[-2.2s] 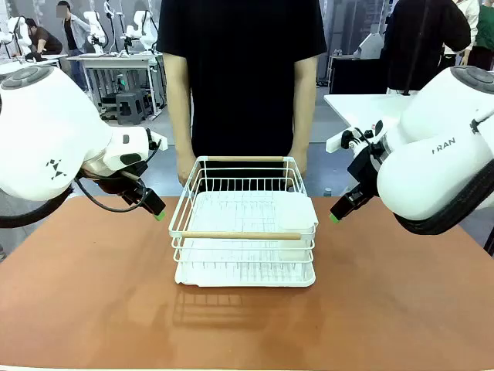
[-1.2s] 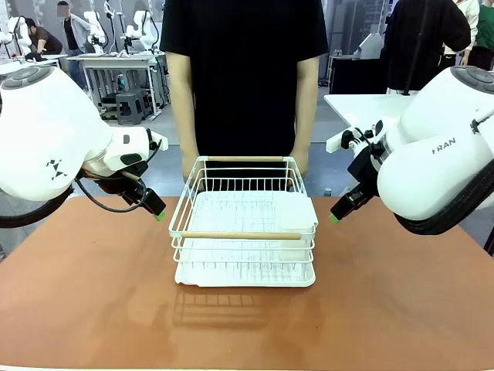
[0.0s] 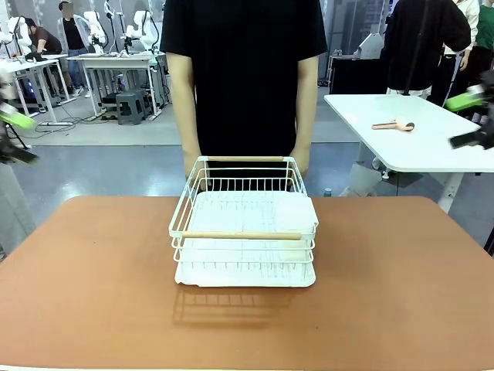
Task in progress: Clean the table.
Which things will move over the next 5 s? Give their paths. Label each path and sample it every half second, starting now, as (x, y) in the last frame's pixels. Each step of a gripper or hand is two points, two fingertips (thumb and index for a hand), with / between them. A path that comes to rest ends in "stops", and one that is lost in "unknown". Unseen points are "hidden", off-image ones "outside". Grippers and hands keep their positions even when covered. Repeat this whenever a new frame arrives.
pink lint roller: (395, 125) (395, 125) (395, 125) (398, 122) (411, 107) (278, 115) (186, 113) (121, 139) (118, 150) (114, 149) (111, 150)
hand on the left: (202, 182)/(198, 189) (219, 182)/(215, 191) (248, 182)/(243, 191) (267, 178)/(262, 188) (265, 165)/(261, 176) (254, 107)/(257, 116) (180, 110)/(180, 119) (118, 136)/(110, 144) (116, 144)/(107, 152) (112, 144)/(104, 152) (108, 144)/(100, 151)
hand on the right: (292, 175)/(294, 185) (296, 165)/(301, 173) (347, 127)/(355, 131) (369, 121)/(378, 123) (394, 109)/(391, 114) (282, 98)/(285, 106) (237, 100)/(239, 108) (294, 159)/(297, 166) (308, 181)/(309, 190) (304, 180)/(306, 189) (300, 178)/(301, 187)
robot's left gripper: (26, 127)/(33, 160) outside outside outside outside stops
robot's right gripper: (452, 141)/(454, 103) outside outside outside stops

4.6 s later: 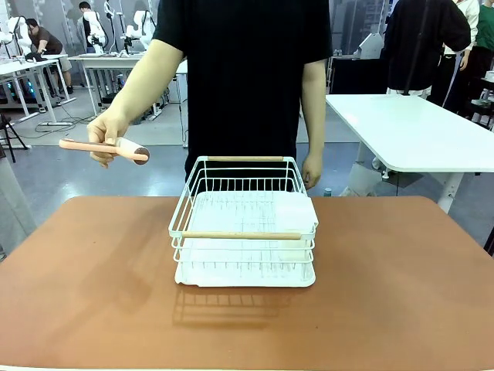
robot's left gripper: outside outside outside (28, 124)/(7, 164) (60, 119)/(36, 157) (58, 116)/(33, 154) (83, 128)/(56, 163) (92, 133)/(69, 170) (93, 130)/(74, 168) (95, 137)/(85, 162) (92, 139)/(90, 146)

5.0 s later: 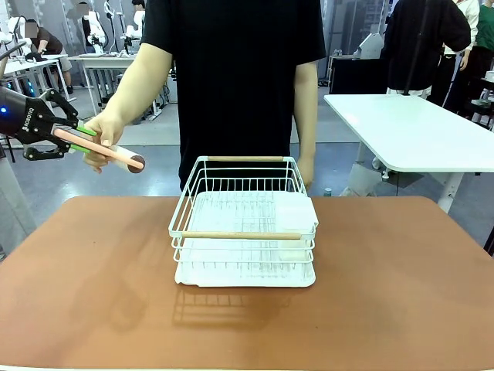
pink lint roller: (107, 151) (107, 148) (107, 148) (107, 148) (107, 148) (107, 148) (107, 148) (107, 148) (108, 149) (115, 168) (133, 208)
white wire dish rack: (244, 224) (244, 224) (244, 224) (244, 224) (244, 222) (244, 211) (265, 175) (279, 141) (276, 115) (257, 107) (280, 108)
hand on the left: (107, 145)/(97, 152) (106, 141)/(96, 150) (143, 173)/(142, 180) (173, 190)/(173, 197) (191, 182)/(182, 193) (205, 165)/(190, 174) (223, 142)/(208, 150) (229, 120)/(218, 133) (216, 103)/(213, 126) (204, 99)/(201, 121) (226, 98)/(223, 121)
hand on the right: (298, 180)/(299, 189) (298, 180)/(299, 189) (297, 179)/(299, 188) (301, 181)/(304, 192) (304, 184)/(313, 198) (286, 172)/(301, 177) (303, 143)/(317, 151) (303, 120)/(314, 131) (279, 107)/(284, 121) (264, 101)/(270, 115) (286, 101)/(292, 114)
robot's left gripper: (92, 139)/(90, 146) (90, 139)/(89, 145) (91, 138)/(88, 146) (91, 138)/(88, 146) (91, 138)/(88, 146) (91, 138)/(88, 146) (91, 138)/(88, 146) (91, 138)/(88, 146) (92, 138)/(88, 146) (104, 149)/(97, 153) (126, 191)/(119, 193)

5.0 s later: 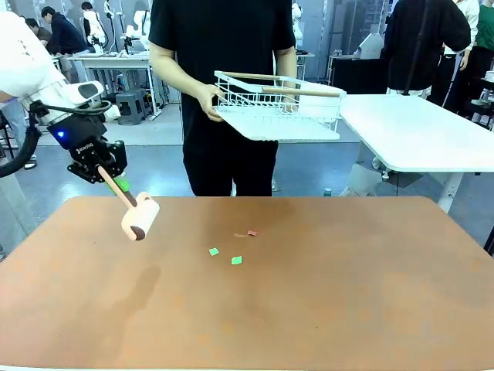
pink lint roller: (133, 208) (134, 209) (146, 228) (156, 232) (166, 236) (183, 240) (214, 242) (252, 245) (264, 241) (210, 219) (161, 201)
white wire dish rack: (280, 108) (277, 109) (273, 111) stops
green paper scrap: (214, 251) (214, 251) (214, 251) (214, 251) (214, 251) (214, 251) hidden (266, 243) (281, 242) hidden hidden
hand on the left: (226, 98)/(223, 121) (224, 101)/(222, 123) (220, 101)/(218, 122) stops
robot's left gripper: (126, 191)/(119, 193) (127, 192)/(120, 194) (136, 209)/(131, 212) (151, 221)/(146, 224) (159, 217)/(154, 221) (167, 226)/(162, 230) (202, 228)/(197, 232) (260, 233)/(255, 238) (263, 231)/(258, 236) (229, 194)/(223, 199) (144, 184)/(137, 188)

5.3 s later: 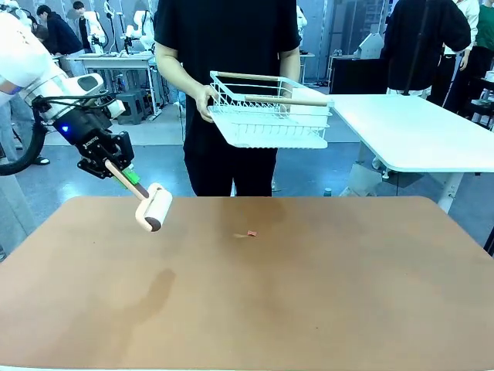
pink lint roller: (145, 201) (146, 200) (152, 198) (158, 199) (160, 210) (170, 222) (189, 226) (239, 229) (260, 230) (256, 207) (201, 176)
white wire dish rack: (271, 111) (273, 111) (276, 111) (278, 111) (278, 112) (278, 112) (280, 113) (281, 114) (281, 114) (280, 116) (275, 119)
robot's left gripper: (136, 183)/(129, 186) (135, 184)/(129, 188) (146, 181)/(139, 184) (151, 184)/(145, 187) (155, 195)/(148, 198) (158, 209)/(152, 212) (177, 211)/(171, 214) (234, 216)/(228, 220) (255, 217)/(249, 221) (256, 203)/(249, 207) (189, 135)/(181, 138)

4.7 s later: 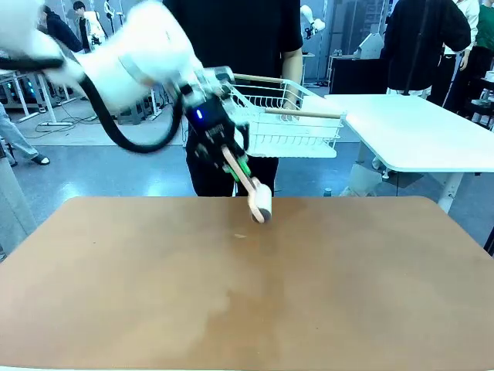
pink lint roller: (252, 191) (167, 166) (83, 141) (87, 145) (87, 145) (87, 145) (87, 145) (87, 145) (87, 145) (87, 145) (94, 143)
white wire dish rack: (279, 117) (272, 121) (266, 126) (263, 135) (247, 163) (238, 198) (237, 217) (237, 226) stops
hand on the left: outside outside (223, 112)/(217, 131) (227, 116)/(215, 131) (210, 133)/(199, 147) (194, 163)/(188, 179) (184, 174)/(179, 188) (180, 176)/(175, 188) (183, 175)/(178, 185) (186, 174)/(180, 183) (194, 177)/(188, 186)
hand on the right: (283, 115)/(293, 124) (288, 113)/(298, 124) (294, 111)/(304, 125) (296, 112)/(306, 127) (283, 137)/(294, 145) (283, 158)/(302, 171) (291, 168)/(302, 182) (297, 173)/(299, 186) (296, 175)/(299, 187) (295, 178)/(299, 189) (291, 179)/(294, 189)
robot's left gripper: (243, 170)/(235, 174) (149, 123)/(141, 125) (79, 125)/(71, 125) (83, 129)/(75, 129) stops

